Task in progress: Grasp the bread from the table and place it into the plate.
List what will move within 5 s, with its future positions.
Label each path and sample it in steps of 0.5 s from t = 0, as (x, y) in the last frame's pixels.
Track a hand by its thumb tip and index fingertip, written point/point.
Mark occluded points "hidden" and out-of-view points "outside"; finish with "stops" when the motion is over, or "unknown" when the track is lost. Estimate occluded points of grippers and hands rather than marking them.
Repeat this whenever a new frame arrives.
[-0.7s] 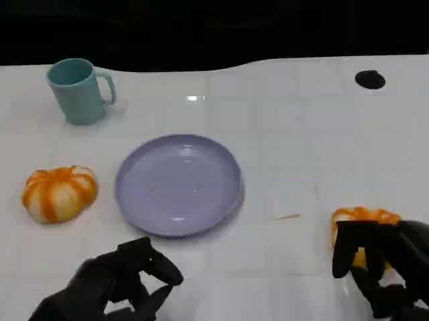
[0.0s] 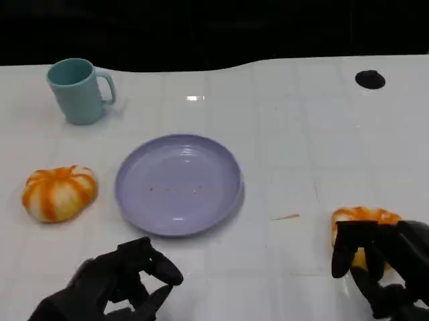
orange-striped bread bun: (368, 239) (368, 239) (368, 239) (368, 239) (368, 239) (367, 238) (363, 234) (356, 222) (346, 214) (306, 204) (250, 189)
left black robot hand: (170, 287)/(180, 281) (170, 287)/(180, 281) (170, 287)/(181, 281) (170, 288)/(181, 282) (173, 287)/(183, 282) (174, 288)/(184, 283) (175, 290)/(185, 285) (178, 291)/(188, 286) (180, 291)/(191, 286) (181, 291)/(192, 286) (183, 292)/(194, 287)
right black robot hand: (352, 269)/(337, 275) (351, 266)/(333, 269) (358, 265)/(334, 253) (378, 267)/(343, 223) (377, 279)/(343, 206) (373, 281)/(344, 217) (366, 264)/(343, 212) (351, 246)/(337, 205) (345, 243)/(327, 202) (306, 236)/(289, 195) (250, 221)/(234, 180)

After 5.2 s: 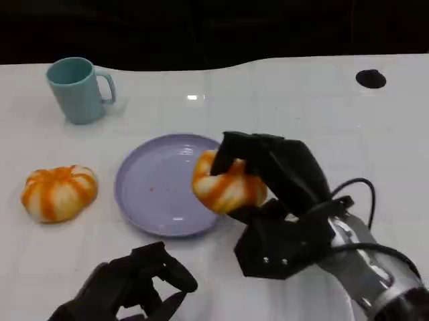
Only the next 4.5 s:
orange-striped bread bun: (229, 182) (198, 187) (172, 193) (169, 197) (166, 201) stops
left black robot hand: (184, 293)/(195, 288) (187, 294)/(198, 289) (190, 296)/(200, 291) (190, 299)/(201, 294) (190, 302)/(201, 296) (190, 299)/(201, 294) (188, 297)/(199, 292) (181, 292)/(192, 287) (176, 289)/(188, 284) (176, 289)/(187, 284)
right black robot hand: (229, 213)/(213, 173) (204, 207)/(185, 159) (189, 204)/(166, 150) (212, 219)/(187, 156) (235, 233)/(207, 162) (290, 242)/(266, 211) (337, 252)/(316, 254) (352, 262)/(335, 269) (360, 269)/(346, 278) (359, 270)/(345, 278)

